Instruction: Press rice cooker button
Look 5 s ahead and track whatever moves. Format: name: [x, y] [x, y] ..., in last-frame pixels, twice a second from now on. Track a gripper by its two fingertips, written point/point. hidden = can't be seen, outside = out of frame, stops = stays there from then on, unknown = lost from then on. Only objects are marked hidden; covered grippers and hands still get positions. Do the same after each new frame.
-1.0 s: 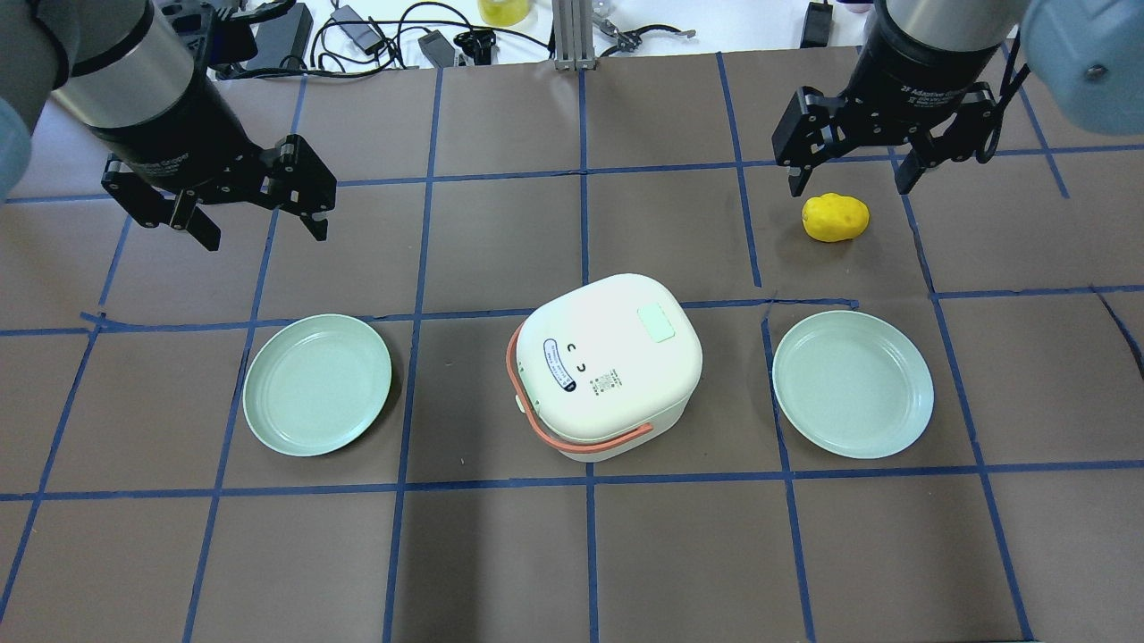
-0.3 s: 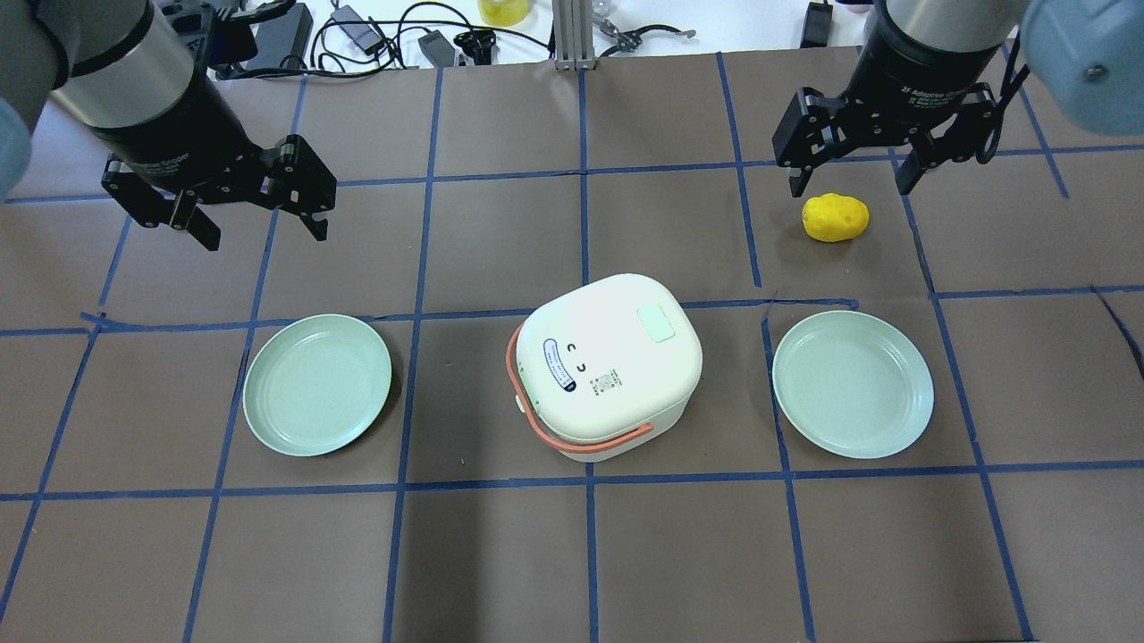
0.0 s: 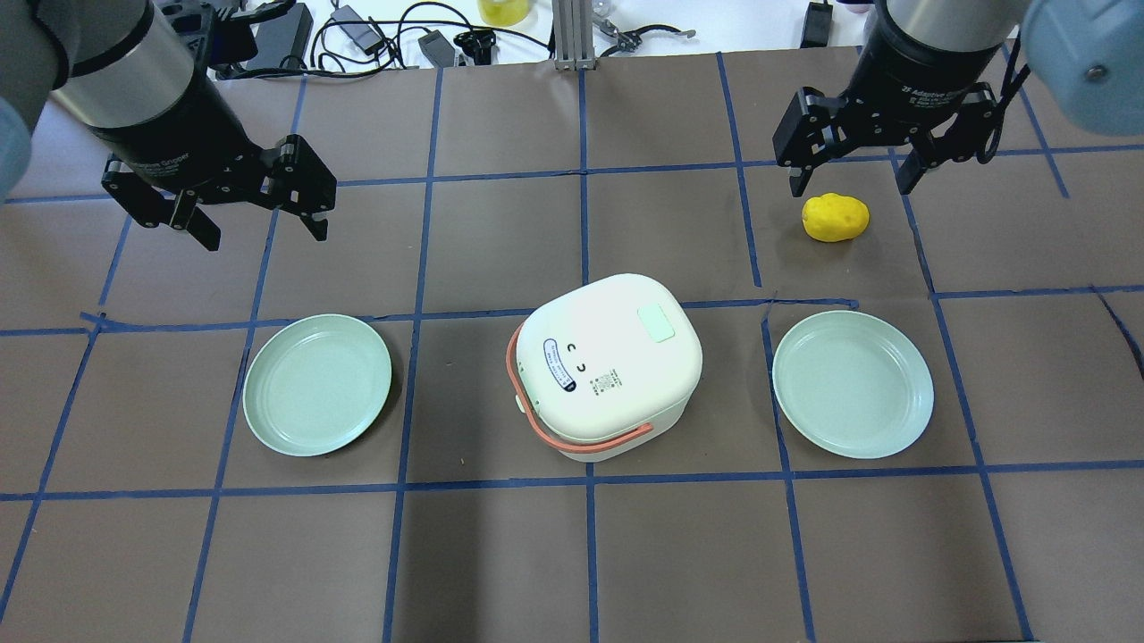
robot's right gripper: [799, 188]/[897, 187] [796, 187]/[894, 186] [797, 184]/[891, 183] [787, 198]/[846, 197] [742, 237]/[742, 237] [688, 272]/[688, 272] [667, 292]/[667, 292] [664, 303]/[664, 303] [661, 308]/[661, 308] stops

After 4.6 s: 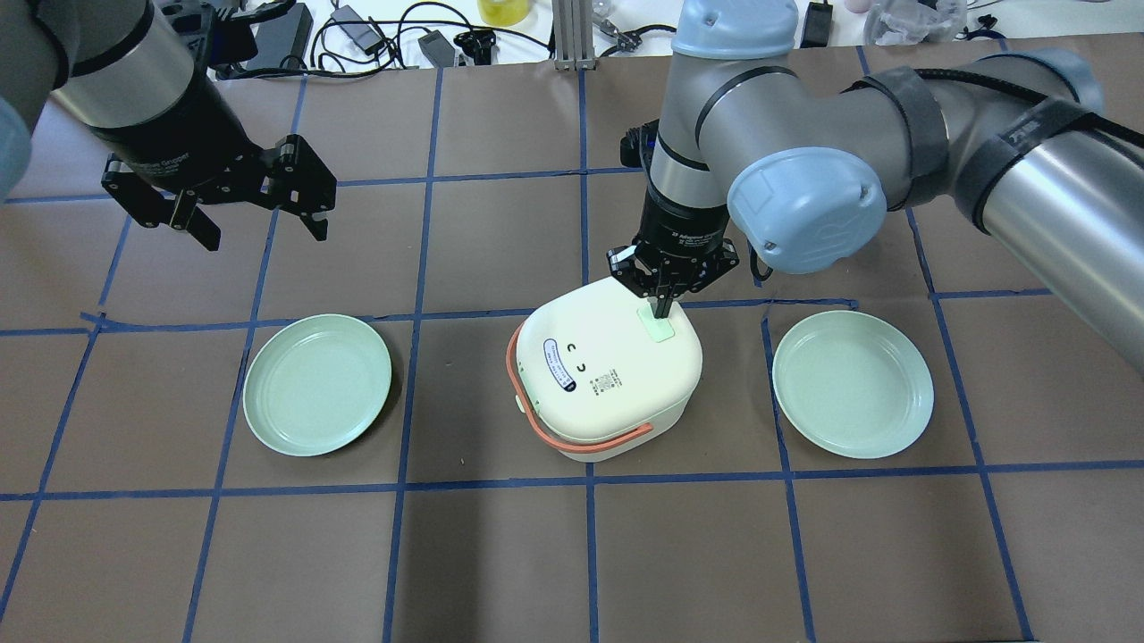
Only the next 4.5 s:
robot's right gripper: [660, 311]/[660, 311] [659, 313]/[659, 313] [658, 314]/[658, 314] [658, 317]/[658, 317] [653, 289]/[654, 289] [637, 219]/[694, 219] [691, 159]/[789, 158] [783, 131]/[881, 130] [795, 132]/[893, 132] [794, 136]/[892, 137]

